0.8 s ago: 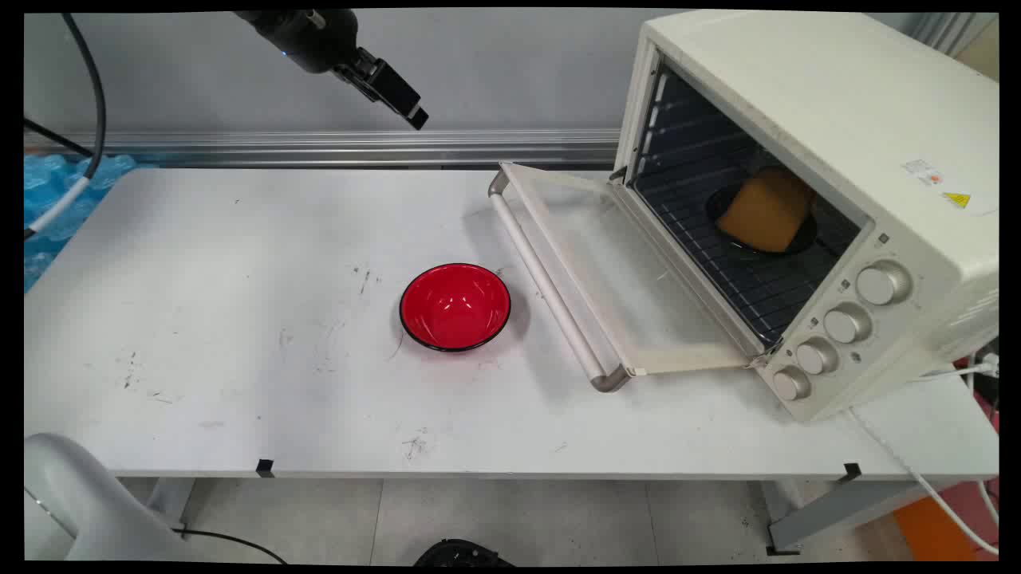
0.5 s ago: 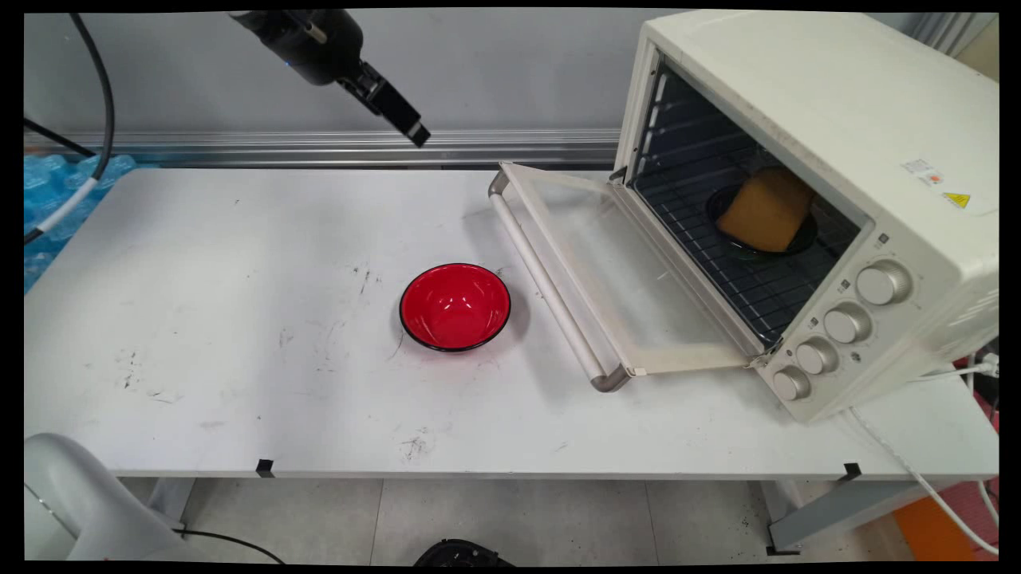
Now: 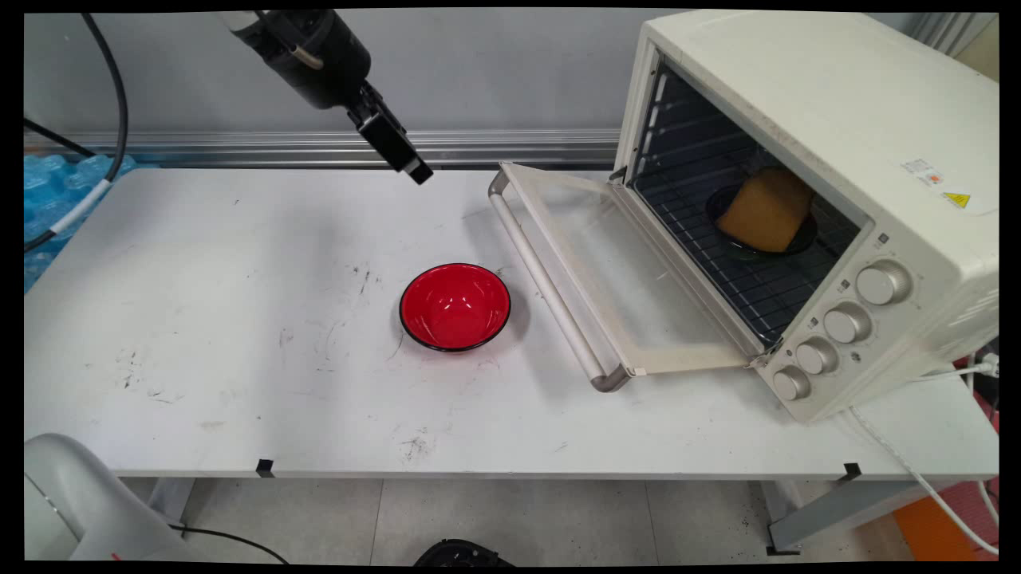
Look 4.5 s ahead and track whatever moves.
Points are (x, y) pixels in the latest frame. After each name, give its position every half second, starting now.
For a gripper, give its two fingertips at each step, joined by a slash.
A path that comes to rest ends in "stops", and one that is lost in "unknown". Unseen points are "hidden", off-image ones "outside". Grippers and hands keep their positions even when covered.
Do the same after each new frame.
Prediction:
black robot gripper: (424, 179)/(415, 158) (436, 219)/(427, 183) (471, 251)/(461, 215) (497, 275)/(487, 242) (512, 288)/(501, 259) (519, 289)/(509, 266) (522, 285)/(514, 269) (526, 277)/(519, 264) (530, 269)/(524, 259) (533, 263)/(528, 255)

